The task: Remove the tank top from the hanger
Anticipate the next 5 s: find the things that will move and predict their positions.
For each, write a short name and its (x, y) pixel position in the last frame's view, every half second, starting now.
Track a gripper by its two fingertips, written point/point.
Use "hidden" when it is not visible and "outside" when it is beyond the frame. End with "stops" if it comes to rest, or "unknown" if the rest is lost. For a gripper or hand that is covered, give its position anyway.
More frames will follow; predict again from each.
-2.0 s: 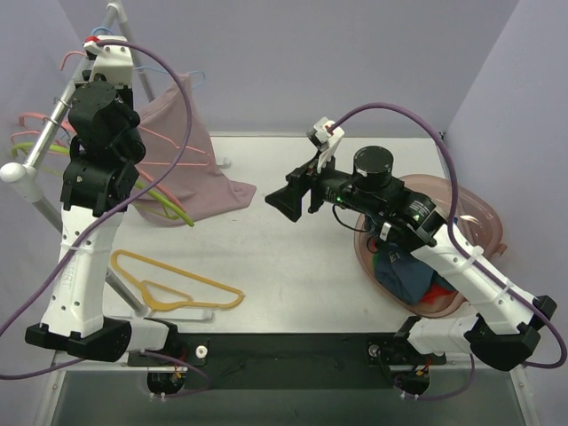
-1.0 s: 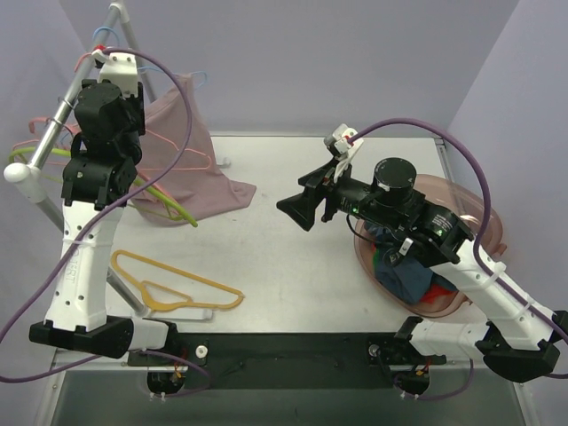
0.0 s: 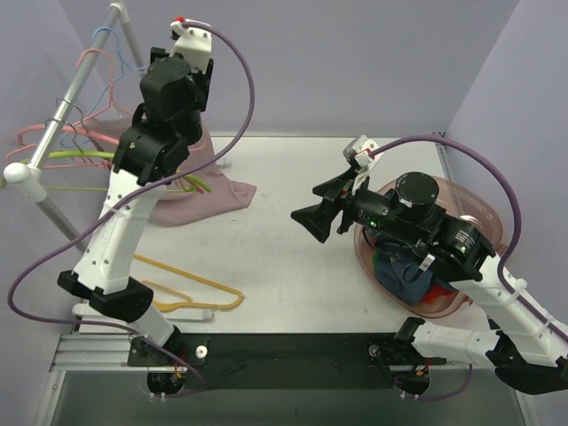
mauve tank top: (172, 169) (170, 169) (170, 167) (172, 166) (178, 174) (179, 169) (212, 162) (257, 173) (272, 186) (278, 193) (291, 190)
blue wire hanger: (131, 91) (131, 91) (131, 91) (136, 87) (145, 91) (161, 92) (203, 102) (252, 125) (262, 134) (265, 139) (267, 140)
pink wire hanger: (109, 128) (109, 128) (111, 129) (114, 127) (118, 126) (121, 126) (123, 129) (123, 133) stops
robot's left gripper: (161, 74)/(189, 78) (128, 61)/(151, 60) (111, 58)/(133, 56) (124, 55)/(133, 55) (136, 51)/(136, 51) (162, 57)/(162, 57) (206, 66)/(206, 66) (253, 89)/(253, 89) (259, 99)/(259, 99) (261, 108)/(261, 108) (253, 109)/(253, 109)
robot's right gripper: (292, 212)/(311, 192) (290, 216)/(307, 196) (276, 209)/(293, 188) (273, 209)/(291, 187) (274, 209)/(292, 186) (274, 209)/(292, 186) (282, 204)/(304, 186) (304, 175)/(330, 170) (322, 152)/(346, 156) (326, 148)/(330, 148) (355, 143)/(356, 143)

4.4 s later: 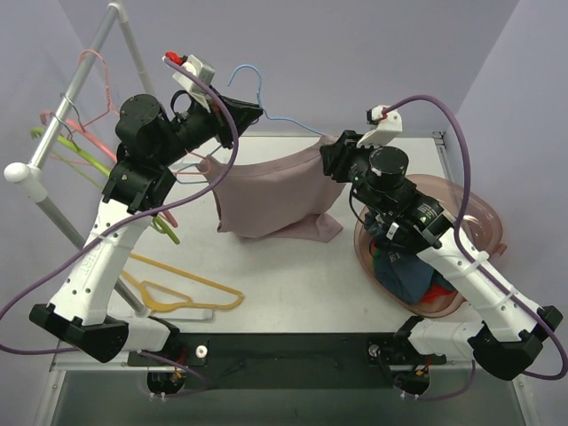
mauve tank top: (277, 193) (289, 190) (295, 193) (286, 205) (276, 212) (270, 215) (264, 217) (259, 219) (262, 232) (300, 222) (402, 185)
blue wire hanger: (264, 139) (266, 140) (269, 139) (271, 131) (273, 107) (278, 99) (289, 99) (292, 99) (288, 93) (273, 94) (259, 99)
pink wire hanger: (118, 136) (120, 136) (121, 135) (121, 132) (125, 125) (122, 121) stops
robot's left gripper: (261, 108)/(261, 108) (254, 109)/(254, 109) (252, 114)/(252, 114) (253, 106)/(253, 106) (245, 80)/(245, 80) (245, 74)/(245, 74) (253, 79)/(253, 79) (258, 79)/(258, 79) (257, 71)/(257, 71) (242, 73)/(242, 73) (232, 74)/(232, 74)
robot's right gripper: (325, 148)/(332, 148) (353, 143)/(353, 143) (374, 145)/(374, 145) (335, 186)/(335, 186) (328, 211)/(328, 211) (294, 221)/(294, 221) (267, 230)/(286, 208) (245, 209)/(256, 197) (247, 231)/(247, 230) (311, 202)/(312, 202) (437, 135)/(438, 136)

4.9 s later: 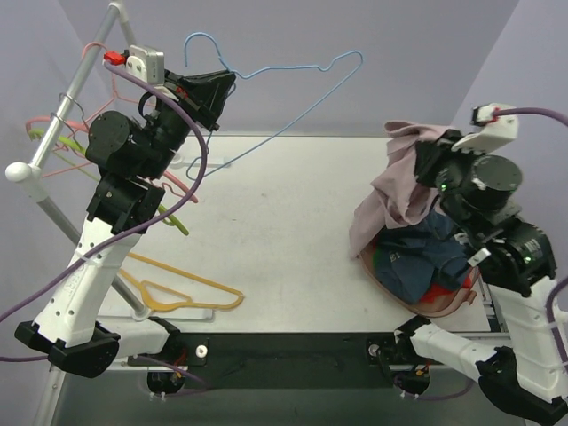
mauve tank top: (400, 182) (416, 213) (420, 232) (415, 244) stops
blue wire hanger: (258, 98) (261, 111) (265, 129) (269, 149) (274, 166) (276, 174) (287, 169) (292, 146) (264, 127) (204, 136) (164, 126)
robot's left gripper: (230, 72)/(230, 72) (238, 84)/(238, 84) (248, 100)/(248, 100) (259, 115)/(259, 115) (270, 135)/(270, 135) (273, 141)/(273, 141) (270, 136)/(272, 139) (254, 123)/(271, 156) (229, 147)/(243, 191) (179, 134)/(203, 182) (201, 134)/(224, 173)
robot's right gripper: (419, 144)/(420, 144) (491, 140)/(492, 140) (416, 245)/(416, 245) (392, 193)/(415, 199) (371, 194)/(387, 185) (366, 192)/(369, 188) (365, 199)/(365, 198) (374, 184)/(374, 184) (345, 159)/(345, 158) (286, 148)/(286, 147) (239, 130)/(239, 130)

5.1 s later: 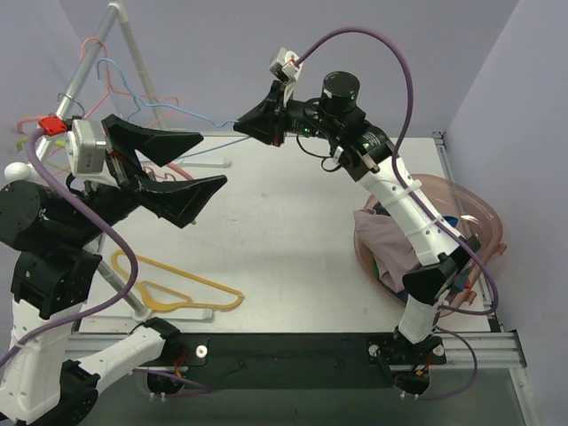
blue wire hanger: (160, 124) (151, 133) (149, 144) (151, 136) (152, 126) (150, 123) (158, 133) (179, 140) (185, 112) (178, 92) (161, 88)
pink wire hanger: (113, 114) (114, 114) (117, 114) (117, 112) (116, 109) (112, 105) (120, 106) (125, 107) (125, 107) stops
robot's left gripper: (204, 134)/(227, 172) (229, 148)/(247, 184) (238, 150)/(253, 186) (243, 152)/(258, 186) (246, 153)/(260, 187) (246, 153)/(260, 187) (246, 153)/(260, 187) (246, 153)/(259, 187) (243, 150)/(257, 187) stops
robot's right gripper: (233, 126)/(233, 126) (217, 128)/(217, 128) (216, 137)/(216, 137) (229, 129)/(229, 129) (225, 117)/(225, 116) (216, 117)/(217, 116) (227, 128)/(227, 127) (241, 138)/(241, 137) (257, 124)/(258, 124) (253, 108)/(253, 108) (226, 98)/(226, 98)

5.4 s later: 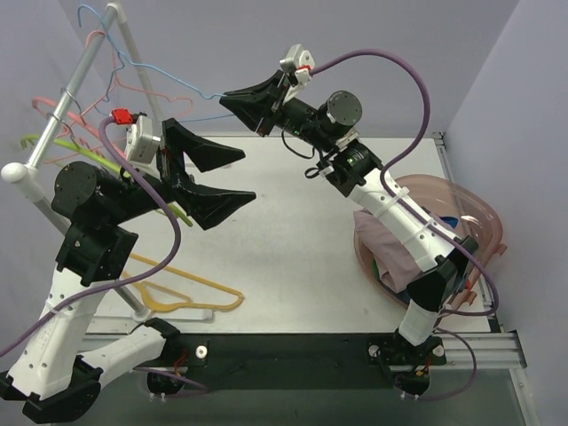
blue wire hanger: (152, 88) (150, 108) (142, 113) (135, 114) (133, 105) stops
yellow plastic hanger: (173, 283) (173, 283) (173, 283) (173, 283) (173, 283) (173, 283) (173, 283) (171, 283) (179, 259) (197, 252) (230, 248)
robot's left gripper: (245, 152)/(255, 191) (245, 152)/(255, 191) (245, 151)/(257, 190) (225, 143)/(247, 178) (178, 155)/(206, 192) (148, 161)/(178, 200) (154, 157)/(183, 194) (156, 153)/(185, 191) (159, 152)/(188, 189) (159, 152)/(188, 190) (198, 161)/(223, 202)
robot's right gripper: (220, 98)/(221, 97) (217, 105)/(217, 105) (208, 114)/(210, 111) (250, 169)/(262, 160) (251, 259)/(264, 249) (234, 314)/(237, 296) (216, 310)/(217, 298) (216, 300)/(216, 299) (220, 281)/(220, 280) (244, 276)/(244, 276) (278, 277)/(279, 276)

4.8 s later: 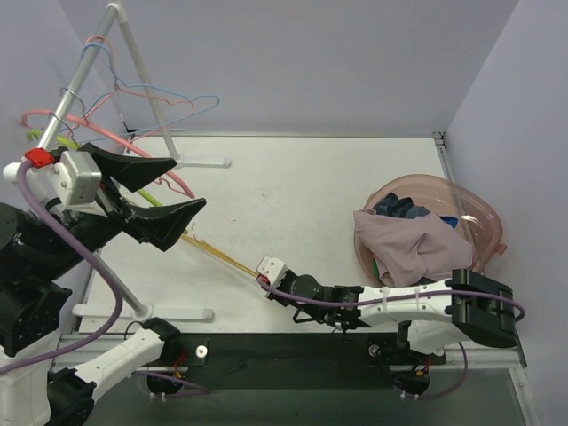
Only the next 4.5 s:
yellow plastic hanger: (210, 250) (265, 244) (276, 258) (275, 263) (276, 264) (277, 263) (281, 252) (284, 241) stops
robot's left gripper: (179, 159)/(208, 195) (217, 166)/(234, 212) (253, 168)/(260, 211) (263, 193)/(265, 226) (277, 206)/(273, 235) (265, 210)/(261, 229) (261, 223)/(261, 225) (259, 228)/(258, 229) stops
robot's right gripper: (263, 279)/(264, 278) (299, 268)/(299, 267) (315, 271)/(316, 270) (315, 281)/(316, 281) (316, 285)/(317, 284) (317, 285)/(318, 285) (319, 290)/(319, 289) (311, 302)/(315, 298) (316, 297)/(323, 290) (326, 286)/(326, 286)

